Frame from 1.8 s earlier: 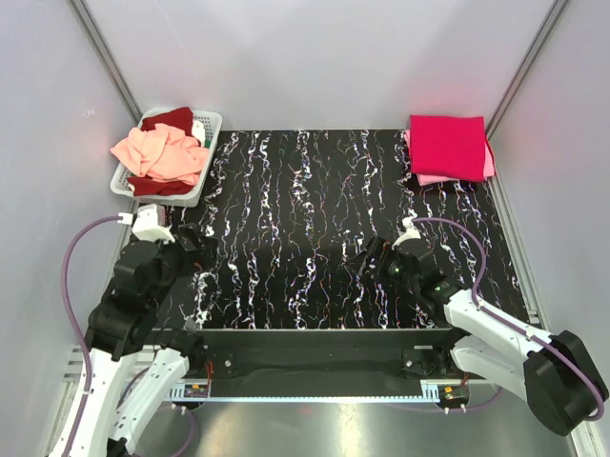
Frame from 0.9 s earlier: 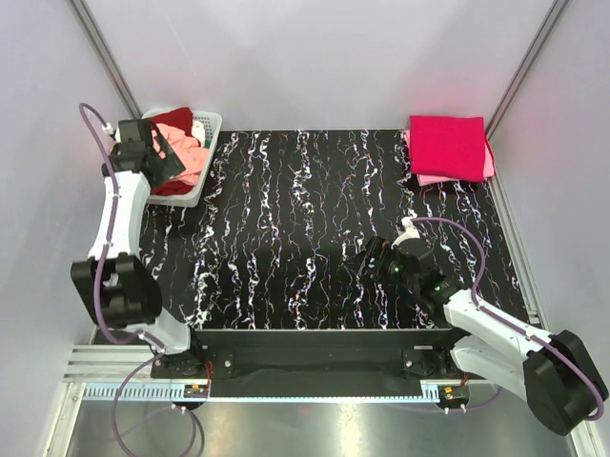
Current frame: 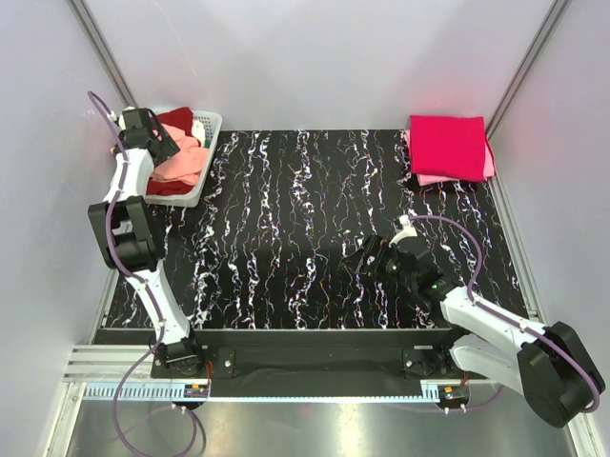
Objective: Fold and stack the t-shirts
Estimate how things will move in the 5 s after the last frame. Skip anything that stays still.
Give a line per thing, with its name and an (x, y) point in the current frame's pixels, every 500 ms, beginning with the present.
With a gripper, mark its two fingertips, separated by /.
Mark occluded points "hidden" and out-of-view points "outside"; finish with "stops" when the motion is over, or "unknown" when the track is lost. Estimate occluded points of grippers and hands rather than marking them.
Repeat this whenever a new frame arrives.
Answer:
salmon pink t-shirt: (162, 154) (163, 154) (178, 137) (222, 137) (264, 229) (274, 256) (274, 256) (271, 256) (286, 239) (310, 239) (319, 251)
robot's left gripper: (148, 168)/(170, 153) (157, 159)/(163, 156) (172, 121)/(172, 121) (166, 58)/(173, 54) (189, 218)/(223, 206) (209, 223)/(234, 215) (226, 234)/(248, 229) (235, 223)/(235, 223) (216, 192)/(216, 192) (187, 247)/(216, 235) (215, 229)/(240, 220)
robot's right gripper: (343, 261)/(365, 268) (343, 259)/(364, 267) (343, 259)/(364, 267) (353, 259)/(372, 264) (365, 251)/(387, 255) (345, 255)/(372, 263) (341, 264)/(368, 271) (345, 262)/(352, 264) (377, 242)/(377, 242) (406, 245)/(432, 261) (386, 257)/(410, 273)

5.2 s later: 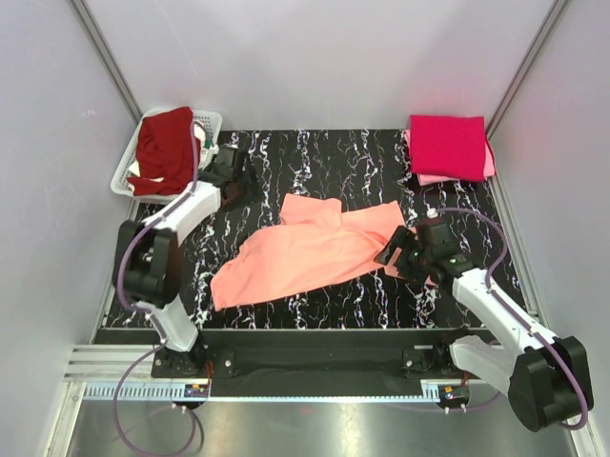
salmon pink t-shirt: (319, 251) (319, 251) (319, 251) (319, 251) (319, 251) (311, 246) (280, 233) (285, 243) (286, 246) (288, 245) (293, 243)
robot's left gripper: (240, 206)/(261, 199) (273, 193)/(291, 188) (287, 193)/(296, 191) (285, 195)/(295, 193) (287, 196)/(288, 196) (266, 172)/(266, 172) (203, 171)/(203, 171) (212, 202)/(212, 202) (209, 203)/(209, 203) (209, 206)/(209, 206) (173, 163)/(173, 163)
robot's right gripper: (375, 259)/(397, 274) (359, 262)/(380, 272) (358, 259)/(379, 269) (358, 259)/(379, 269) (358, 260)/(379, 270) (358, 261)/(380, 272) (383, 246)/(407, 265) (368, 270)/(386, 284) (364, 270)/(375, 277) (369, 271)/(369, 271) (431, 189)/(431, 189)

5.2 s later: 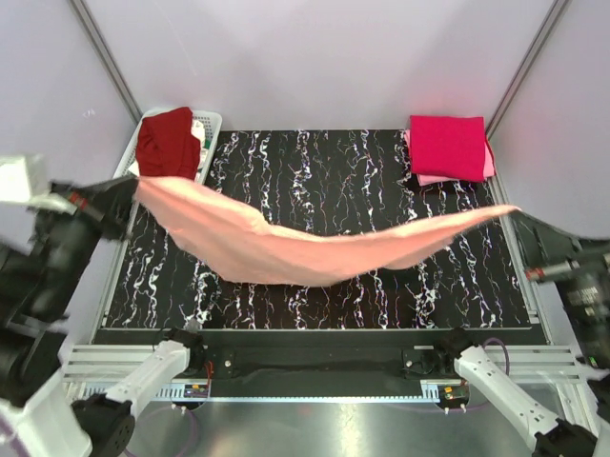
salmon pink t-shirt: (295, 242) (323, 281) (311, 283) (321, 296) (321, 296) (321, 288) (319, 266) (317, 243) stops
robot's left gripper: (135, 174)/(135, 174) (97, 177)/(97, 177) (229, 116)/(243, 114) (216, 166)/(240, 162) (229, 237)/(249, 233) (243, 212)/(259, 209) (240, 181)/(255, 178) (244, 132)/(269, 129) (249, 178)/(275, 177) (235, 245)/(260, 244) (231, 257)/(256, 255)
robot's right gripper: (513, 207)/(513, 207) (528, 191)/(528, 191) (422, 162)/(435, 168) (397, 176)/(425, 190) (378, 227)/(404, 239) (368, 212)/(393, 221) (362, 182)/(386, 192) (360, 171)/(383, 181) (398, 182)/(425, 197) (425, 250)/(437, 262) (429, 258)/(436, 266)

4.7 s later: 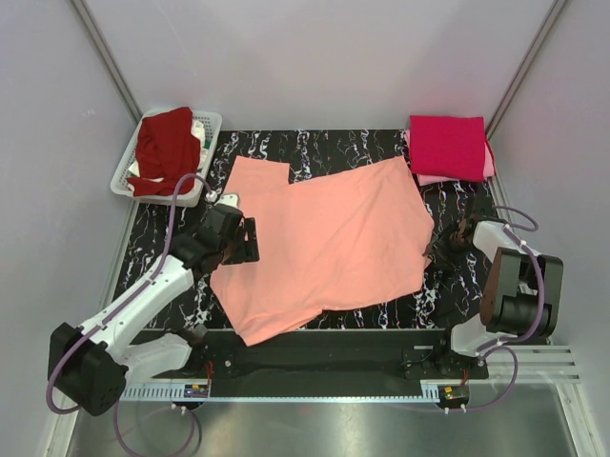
salmon pink t-shirt: (317, 242) (317, 242) (317, 242) (317, 242) (321, 242) (324, 242) (323, 240) (316, 225) stops
robot's left gripper: (232, 253)/(257, 251) (230, 258)/(255, 255) (230, 261)/(255, 258) (231, 263)/(255, 259) (232, 270)/(256, 267) (220, 268)/(243, 262) (228, 234)/(246, 230) (234, 197)/(251, 195) (222, 203)/(244, 200) (235, 306)/(256, 302) (236, 337)/(259, 331)
robot's right gripper: (425, 254)/(434, 265) (432, 259)/(439, 267) (428, 255)/(434, 263) (426, 263)/(426, 263) (459, 259)/(459, 259) (451, 241)/(463, 266) (401, 221)/(420, 240) (394, 204)/(411, 222) (399, 191)/(420, 210) (410, 242)/(432, 263) (409, 246)/(431, 269)

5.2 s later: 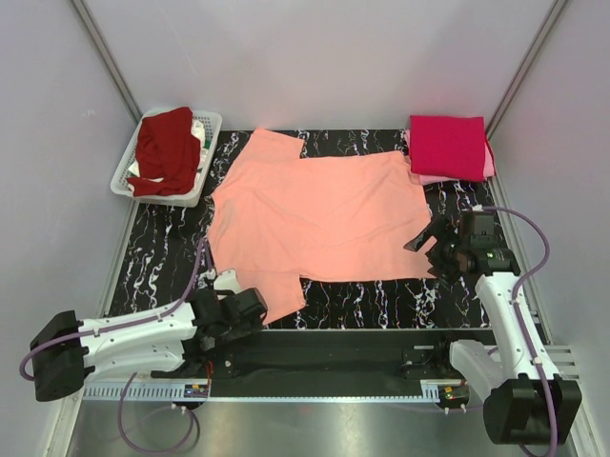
salmon pink t-shirt: (315, 222) (315, 221) (317, 216) (317, 217) (317, 222) (319, 224) (320, 213) (319, 206) stops
robot's left gripper: (233, 332)/(257, 325) (245, 317)/(245, 317) (238, 276)/(238, 276) (237, 278)/(237, 278) (234, 285)/(234, 285) (222, 289)/(222, 289) (227, 223)/(227, 223) (230, 198)/(230, 198) (218, 182)/(231, 180) (192, 235)/(219, 225) (200, 258)/(224, 244)
robot's right gripper: (406, 247)/(428, 269) (408, 253)/(429, 277) (433, 267)/(445, 294) (438, 263)/(438, 264) (441, 270)/(441, 270) (439, 276)/(439, 276) (441, 250)/(441, 250) (437, 233)/(437, 233) (430, 204)/(443, 230) (429, 239)/(445, 264) (424, 250)/(437, 269)

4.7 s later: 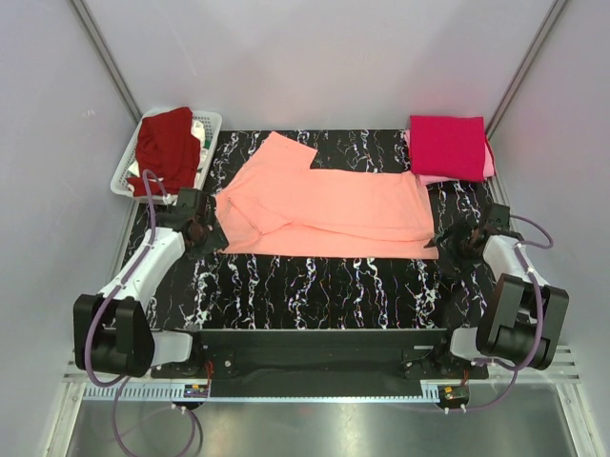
salmon pink t-shirt: (319, 206) (319, 206) (319, 207) (326, 227) (329, 235) stops
robot's left gripper: (196, 260)/(221, 248) (202, 254)/(221, 241) (211, 246)/(211, 246) (212, 273)/(214, 271) (217, 277)/(229, 268) (259, 275)/(270, 269) (269, 273)/(280, 268) (278, 263)/(278, 263) (279, 218)/(283, 216) (250, 227)/(268, 223) (239, 277)/(255, 271)
robot's right gripper: (426, 247)/(441, 270) (425, 247)/(435, 263) (431, 254)/(431, 254) (451, 258)/(451, 258) (447, 241)/(463, 265) (397, 244)/(413, 260) (379, 251)/(394, 264) (379, 250)/(393, 263) (378, 249)/(393, 262) (388, 249)/(405, 264) (425, 256)/(440, 274)

